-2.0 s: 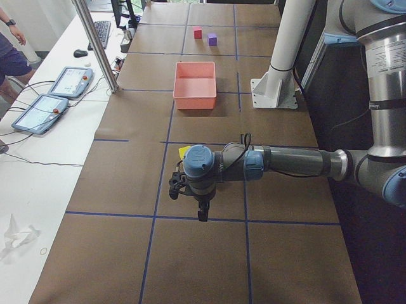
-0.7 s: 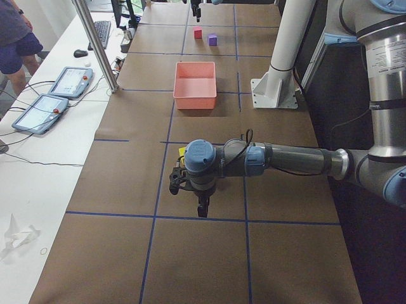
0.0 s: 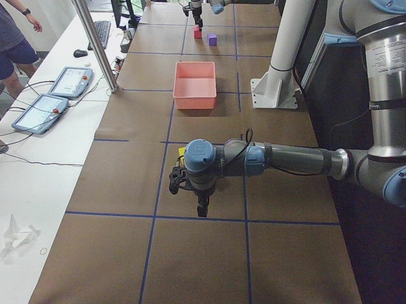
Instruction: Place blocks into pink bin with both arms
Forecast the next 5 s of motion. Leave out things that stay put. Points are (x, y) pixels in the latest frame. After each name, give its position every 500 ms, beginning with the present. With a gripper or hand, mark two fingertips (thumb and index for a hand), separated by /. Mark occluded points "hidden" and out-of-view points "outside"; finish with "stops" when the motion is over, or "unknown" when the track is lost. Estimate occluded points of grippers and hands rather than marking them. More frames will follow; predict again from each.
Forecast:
red block: (198, 33) (197, 33) (194, 39) (191, 46) (190, 59) (195, 85) (197, 96) (197, 96) (197, 96) (197, 96) hidden
yellow block: (186, 155) (186, 155) (186, 155) (186, 155) (186, 155) hidden (186, 155) (186, 155) (186, 155) (186, 155) (181, 145)
human hand: (35, 30)/(40, 32) (25, 39)/(30, 41) (21, 44)/(26, 46) (20, 47)/(25, 49) (20, 49)/(25, 51) (20, 48)/(25, 50) (22, 33)/(27, 38) outside outside outside outside
robot's left gripper: (205, 212)/(208, 189) (205, 212)/(208, 189) (205, 211)/(208, 189) (204, 209)/(207, 186) (196, 201)/(201, 179) (183, 190)/(190, 169) (185, 173)/(186, 154) (187, 159)/(182, 143) (186, 156)/(181, 142) (191, 160)/(186, 148) (193, 161)/(189, 152)
robot's right gripper: (203, 33)/(199, 27) (202, 35)/(198, 30) (195, 36)/(193, 32) (189, 45)/(188, 42) (196, 63)/(198, 58) (204, 74)/(207, 66) (196, 65)/(198, 56) (185, 46)/(184, 38) (181, 30)/(177, 23) stops

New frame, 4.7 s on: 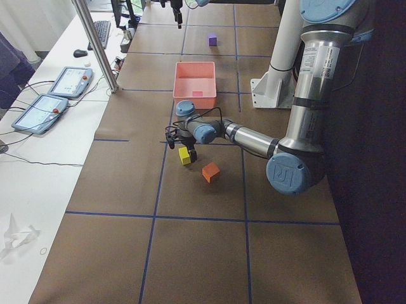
yellow block: (186, 155) (177, 136) (168, 117) (171, 104) (183, 94) (194, 84) stops
robot's left gripper: (193, 162)/(188, 150) (190, 157)/(187, 149) (174, 129)/(172, 121) (171, 95)/(169, 88) (187, 80)/(185, 73) (199, 82)/(196, 70) (199, 82)/(197, 71) (199, 83)/(197, 72) (200, 84)/(197, 72) (201, 89)/(201, 78) (193, 101)/(198, 90)
robot's right gripper: (181, 29)/(178, 23) (182, 29)/(179, 23) (186, 28)/(182, 21) (194, 22)/(190, 17) (204, 19)/(200, 14) (211, 23)/(207, 18) (213, 35)/(210, 29) (216, 40)/(213, 34) (217, 43)/(214, 37) (216, 42)/(213, 38) (207, 45)/(206, 41)

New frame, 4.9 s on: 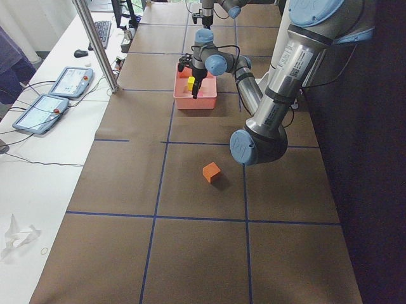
orange block: (211, 172) (211, 172) (211, 172) (211, 172) (211, 172) (211, 172) (211, 172) (212, 172) (212, 170) (211, 166) (210, 162)
robot's left gripper: (195, 98)/(198, 87) (185, 121)/(194, 109) (193, 141)/(202, 128) (200, 155)/(210, 142) (196, 168)/(208, 156) (202, 168)/(215, 157) (205, 170)/(218, 159) (205, 173)/(218, 162) (207, 177)/(219, 165) (209, 179)/(220, 168) (210, 170)/(218, 162)
robot's right gripper: (209, 44)/(208, 40) (203, 49)/(203, 44) (208, 63)/(210, 57) (210, 65)/(213, 57) (213, 61)/(215, 53) (213, 61)/(215, 53) (213, 61)/(215, 53) (213, 60)/(214, 53) (213, 60)/(214, 52) (213, 60)/(214, 52) (210, 57)/(212, 49)

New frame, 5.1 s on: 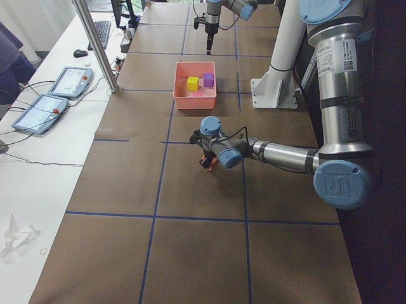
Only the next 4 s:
orange block: (210, 161) (206, 133) (203, 106) (199, 79) (207, 86) stops
robot's left gripper: (208, 167)/(216, 159) (189, 136)/(195, 128) (188, 95)/(192, 87) (203, 80)/(205, 71) (201, 90)/(206, 80) (184, 120)/(193, 109) (176, 168)/(185, 152) (196, 209)/(202, 187) (201, 214)/(206, 192)
robot's right gripper: (210, 55)/(211, 48) (202, 43)/(201, 36) (198, 24)/(194, 18) (202, 9)/(196, 4) (208, 4)/outside outside stops

